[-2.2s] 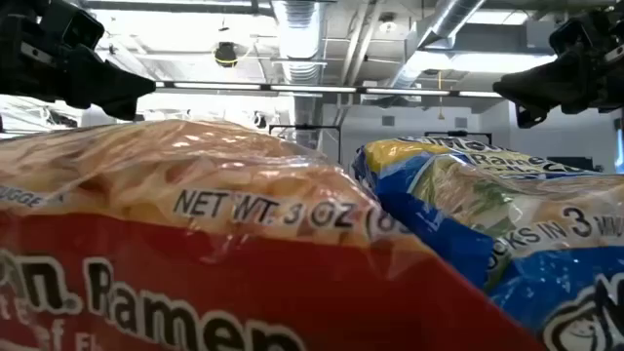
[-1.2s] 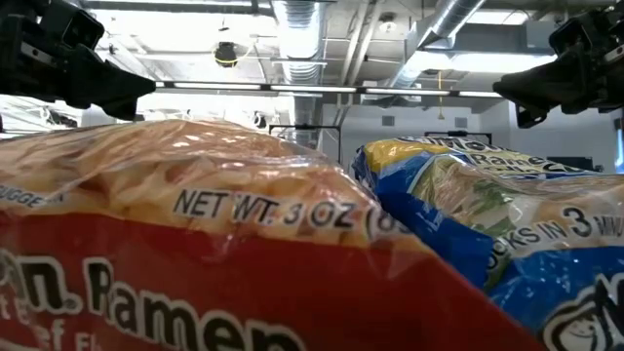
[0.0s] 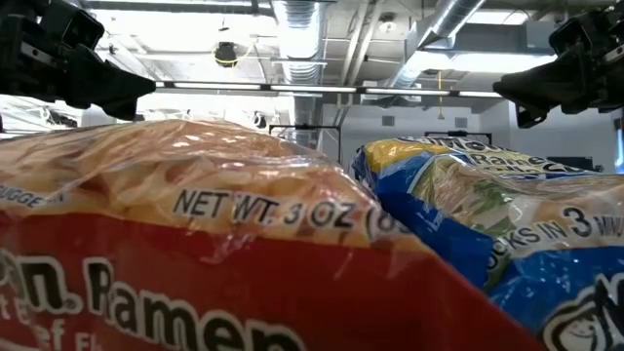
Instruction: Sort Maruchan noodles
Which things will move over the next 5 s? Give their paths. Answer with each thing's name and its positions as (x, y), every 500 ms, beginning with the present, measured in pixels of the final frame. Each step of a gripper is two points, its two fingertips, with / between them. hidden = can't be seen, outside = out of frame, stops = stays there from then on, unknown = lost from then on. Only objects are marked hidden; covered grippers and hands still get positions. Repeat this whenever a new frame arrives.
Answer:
robot's left gripper: (151, 87)/(151, 87) (151, 87)/(151, 87) (151, 87)/(151, 87) (151, 88)/(151, 88) (156, 88)/(156, 88) (156, 88)/(156, 88) (157, 73)/(157, 73) (159, 73)/(158, 73) (158, 75)/(158, 75) (158, 80)/(158, 80) (158, 80)/(158, 80)
robot's right gripper: (502, 85)/(493, 93) (502, 85)/(493, 93) (502, 85)/(493, 93) (498, 88)/(490, 94) (497, 82)/(489, 89) (497, 77)/(489, 85) (494, 30)/(488, 38) outside outside (486, 50)/(486, 70) (506, 98)/(510, 117)

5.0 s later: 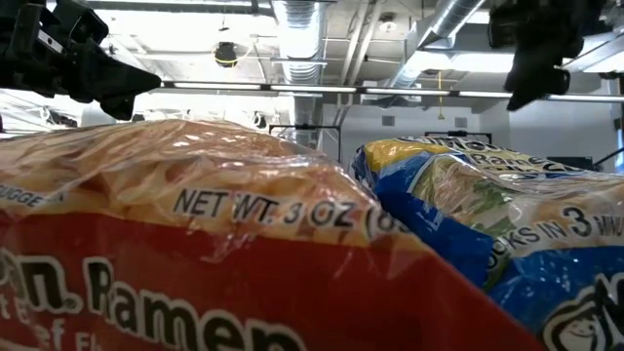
red ramen packet: hidden hidden hidden hidden hidden hidden hidden hidden hidden (438, 129) (436, 144)
robot's right gripper: (506, 98)/(510, 117) (543, 151)/(538, 166) (552, 183)/(546, 196) (552, 192)/(546, 204) (558, 215)/(552, 223) (555, 220)/(555, 221) (528, 198)/(528, 198) (493, 159)/(493, 159) (463, 126)/(463, 126) (431, 99)/(431, 99) (427, 101)/(427, 101)

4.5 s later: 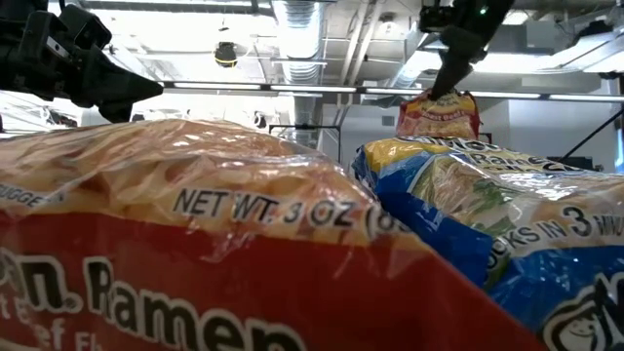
red ramen packet: (438, 129) (436, 144) (435, 159) hidden hidden hidden hidden hidden hidden hidden hidden
robot's left gripper: (160, 88)/(160, 88) (166, 89)/(166, 89) (169, 76)/(169, 76) (170, 78)/(170, 78) (170, 80)/(170, 80) (170, 80)/(170, 80) (170, 80)/(170, 80) (170, 80)/(170, 80) (170, 81)/(170, 81) (170, 84)/(170, 84) (166, 45)/(167, 40)
robot's right gripper: (431, 99)/(431, 99) (427, 101)/(427, 101) (416, 134)/(416, 134) (422, 160)/(422, 160) (424, 160)/(424, 160) (419, 177)/(419, 177) (413, 174)/(413, 174) (416, 178)/(414, 175) (416, 165)/(412, 156) (383, 126)/(384, 117) (364, 114)/(367, 107)

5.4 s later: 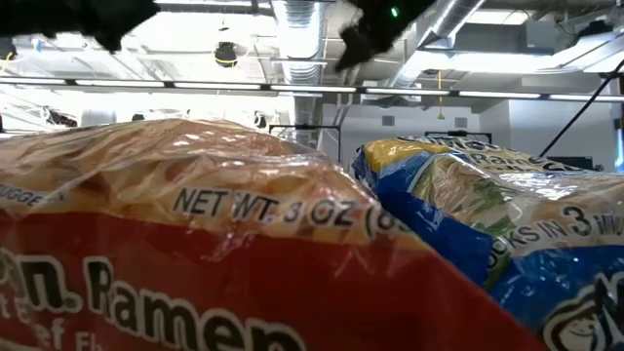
robot's left gripper: outside outside (258, 34)/(259, 15) (271, 111)/(272, 88) (271, 165)/(274, 140) (266, 187)/(269, 162) (272, 201)/(274, 172) (271, 196)/(273, 173) (284, 179)/(284, 179) (270, 173)/(270, 173) (265, 148)/(265, 148)
robot's right gripper: (332, 60)/(340, 57) outside outside outside outside outside outside outside outside outside outside

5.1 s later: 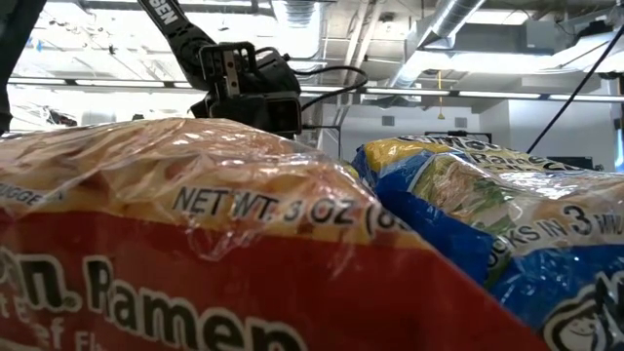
blue and yellow ramen packet: (310, 179) (309, 167) (307, 161) (307, 159) (308, 158) (311, 162) (320, 172) (330, 172) (348, 131) (358, 126) (361, 128)
robot's left gripper: (262, 144)/(262, 144) (255, 133)/(255, 133) (251, 124)/(251, 124) (253, 123)/(253, 123) (258, 121)/(258, 121) (266, 118)/(266, 118) (274, 114)/(274, 114) (285, 89)/(284, 82) (313, 14)/(309, 5) outside outside
robot's right gripper: outside outside outside/(357, 24) (321, 70)/(329, 99) (316, 125)/(325, 151) (314, 137)/(325, 165) (323, 170)/(323, 171) (350, 155)/(350, 155) (370, 111)/(370, 111) (375, 107)/(375, 107) (375, 115)/(375, 115)

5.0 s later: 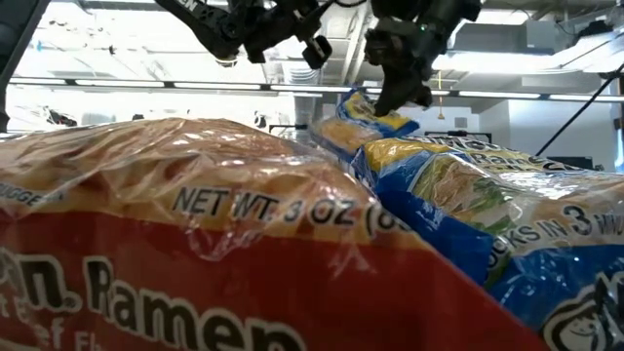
blue and yellow ramen packet: (361, 128) (353, 112) (341, 92) (329, 107) (319, 127) (318, 160) (321, 176) (328, 185) hidden hidden hidden
robot's left gripper: outside outside outside outside outside (239, 0)/outside outside (231, 6)/(231, 2) (231, 5)/(231, 2) (231, 5)/(231, 1) (217, 16)/(217, 13)
robot's right gripper: (375, 115)/(375, 115) (366, 103)/(366, 103) (355, 86)/(355, 86) (335, 84)/(335, 84) (336, 125)/(336, 125) (336, 144)/(336, 144) (342, 165)/(342, 165) (338, 165)/(338, 165) (338, 166)/(336, 163) (331, 163)/(329, 159) (327, 106)/(328, 104)

